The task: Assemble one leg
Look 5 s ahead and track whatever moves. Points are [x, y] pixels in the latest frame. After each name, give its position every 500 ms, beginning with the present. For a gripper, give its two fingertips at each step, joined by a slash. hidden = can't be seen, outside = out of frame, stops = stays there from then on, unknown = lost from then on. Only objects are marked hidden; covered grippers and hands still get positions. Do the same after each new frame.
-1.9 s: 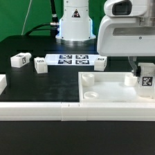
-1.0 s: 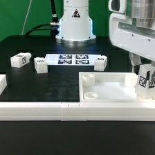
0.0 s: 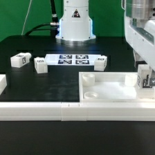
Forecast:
gripper: [141, 71]/[149, 81] [137, 71]/outside [133, 74]/outside [131, 76]/outside [140, 76]/[154, 76] [139, 76]/[153, 78] [140, 74]/[151, 79] [143, 74]/[148, 80] [139, 72]/outside [137, 73]/outside [135, 76]/outside

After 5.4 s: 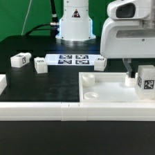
gripper: [137, 77]/outside [140, 77]/[154, 77] [140, 76]/[154, 79] [143, 75]/[152, 80] [148, 75]/[151, 80] [148, 73]/[152, 83] [144, 72]/outside [137, 73]/outside [132, 77]/outside [139, 77]/outside [138, 77]/[153, 79]

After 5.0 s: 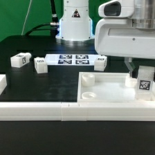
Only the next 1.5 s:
white tagged table leg: [145, 83] [137, 83] stops
white square tabletop: [115, 89] [110, 88] stops
gripper: [138, 77]/[153, 79] [128, 76]/[142, 79] [122, 74]/[149, 82] [121, 74]/[149, 82]

